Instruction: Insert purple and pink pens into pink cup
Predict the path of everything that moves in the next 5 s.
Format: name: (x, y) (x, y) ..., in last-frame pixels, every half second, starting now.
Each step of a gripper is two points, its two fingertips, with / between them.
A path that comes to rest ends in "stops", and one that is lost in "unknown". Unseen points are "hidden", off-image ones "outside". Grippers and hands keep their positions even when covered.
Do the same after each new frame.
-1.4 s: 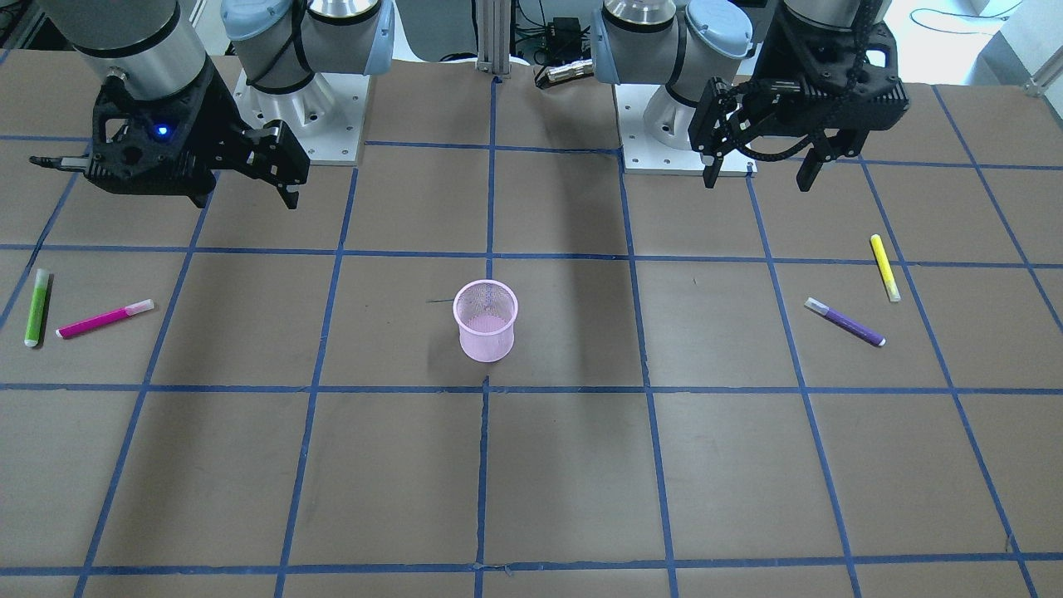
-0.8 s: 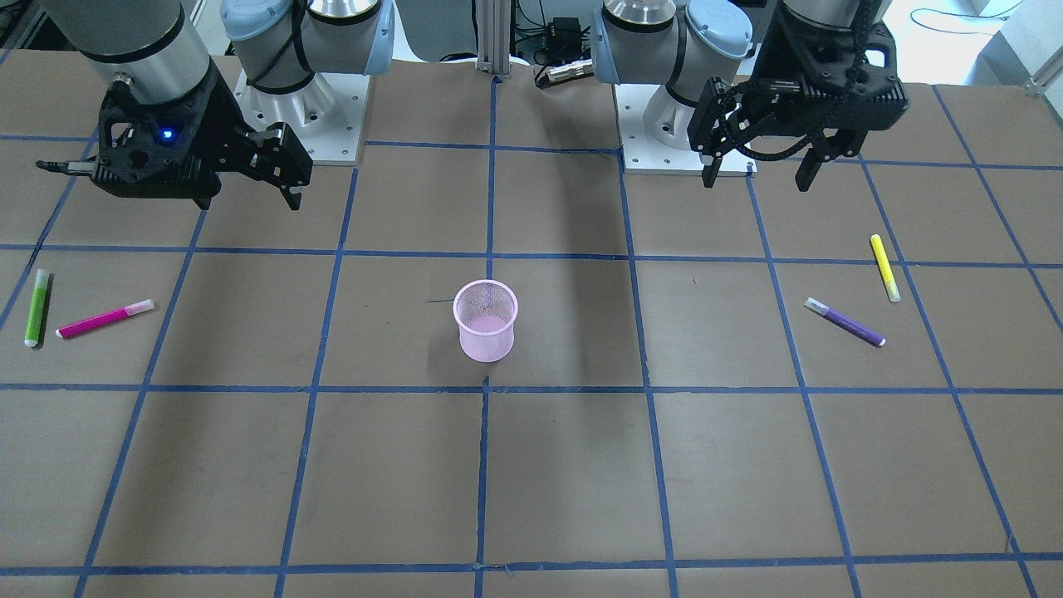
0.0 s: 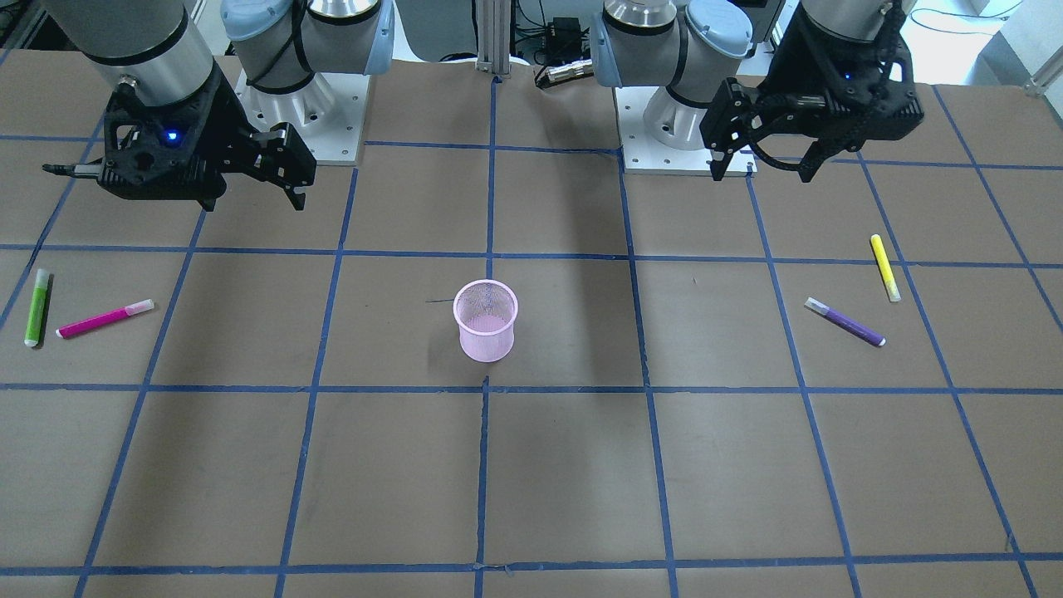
pink pen: (105, 319) (105, 319) (105, 319) (105, 319) (105, 319) (105, 319) (105, 319) (104, 320) (103, 322) (91, 332) (75, 346)
robot's left gripper: (796, 179)/(716, 176) (856, 203)/(788, 213) (895, 258)/(850, 282) (901, 311)/(866, 338) (894, 318)/(866, 348) (880, 320)/(853, 348) (875, 328)/(853, 350) (864, 340)/(858, 346) (861, 340)/(855, 346) (861, 339)/(855, 344) (853, 335)/(847, 339)
robot's right gripper: (299, 204)/(217, 204) (290, 213)/(208, 218) (168, 225)/(86, 259) (58, 251)/outside (42, 281)/(5, 340) (59, 298)/(39, 351) (64, 309)/(50, 361) (70, 311)/(60, 356) (73, 322)/(69, 338) (39, 324)/(36, 334) outside

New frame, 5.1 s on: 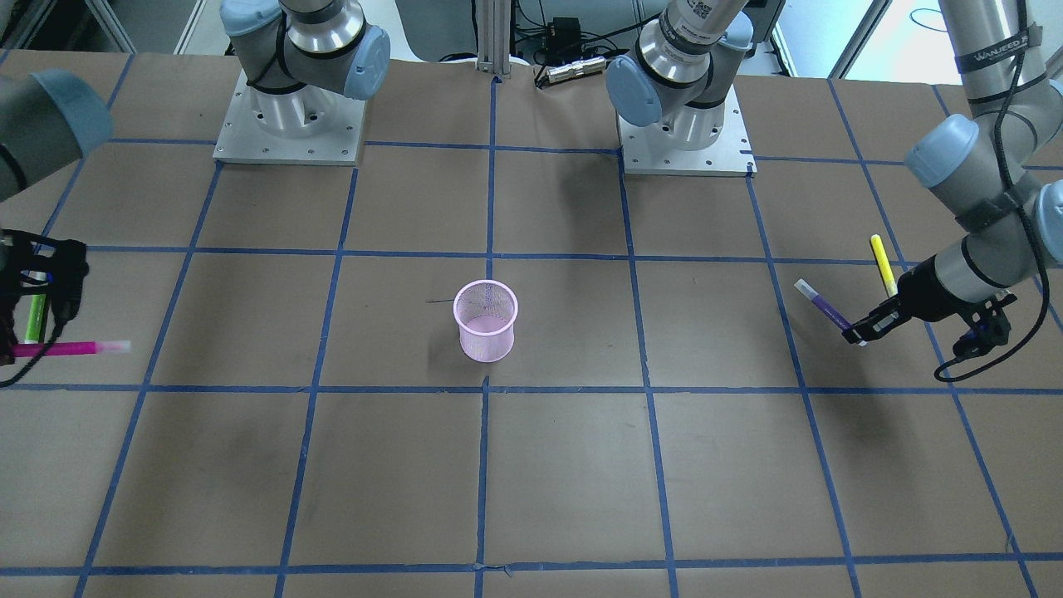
pink pen: (71, 349) (204, 325) (337, 301) (419, 290) (453, 293) (470, 296) (476, 299) (477, 305) (477, 311) stops
purple pen: (829, 312) (822, 308) (815, 303) (807, 300) (798, 298) (790, 297) (783, 296) (757, 293) (730, 291) (673, 290) (594, 293)
robot's left gripper: (850, 334)/(845, 339) (843, 328)/(837, 333) (835, 325)/(828, 330) (832, 325)/(826, 330) (819, 324)/(813, 328) (809, 323)/(803, 327) (803, 323)/(797, 327) (800, 322)/(794, 326) (773, 317)/(765, 320) (703, 313)/(694, 317) (608, 304)/(597, 308)
robot's right gripper: (6, 347)/(4, 360) (175, 335)/(173, 348) (314, 290)/(313, 302) (367, 276)/(368, 287) (394, 275)/(394, 286) (414, 278)/(415, 289) (423, 277)/(424, 287) (430, 263)/(432, 296) (366, 250)/(339, 302) (286, 254)/(202, 283) (268, 242)/(184, 236)

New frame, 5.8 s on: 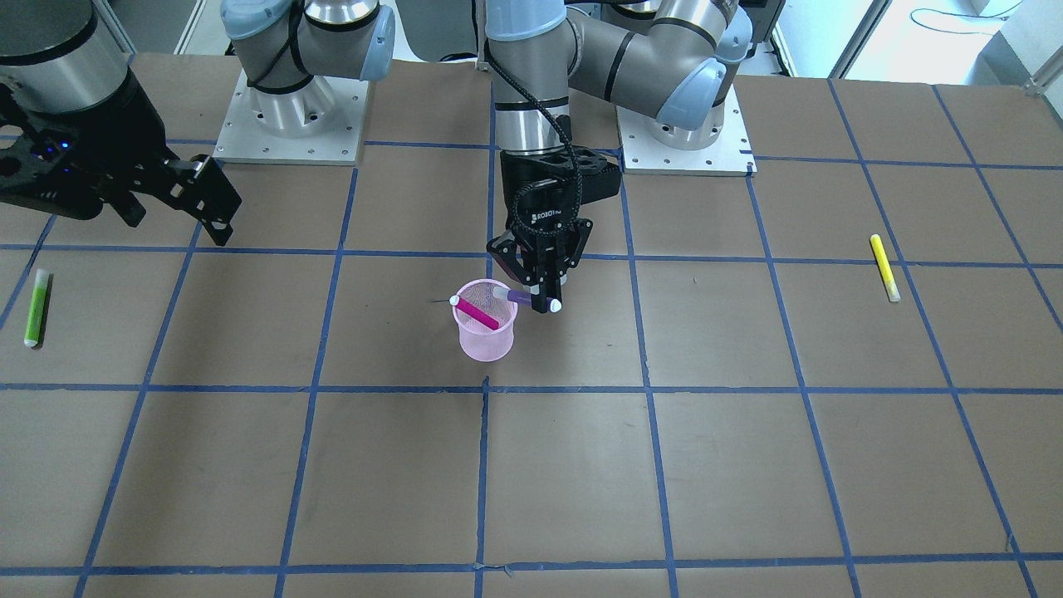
purple pen: (527, 299) (516, 299) (506, 299) (500, 305) (494, 311) stops
robot's left gripper: (551, 307)/(540, 312) (535, 312)/(524, 316) (529, 304)/(518, 308) (524, 305)/(513, 310) (523, 307)/(513, 311) (530, 304)/(512, 312) (547, 290)/(500, 310) (595, 319)/(533, 343) (679, 322)/(608, 341) (743, 279)/(668, 280) (763, 224)/(686, 212)
robot's right gripper: (224, 239)/(144, 221) (217, 233)/(139, 212) (237, 214)/(164, 192) (266, 205)/(192, 185) (275, 204)/(199, 185) stops

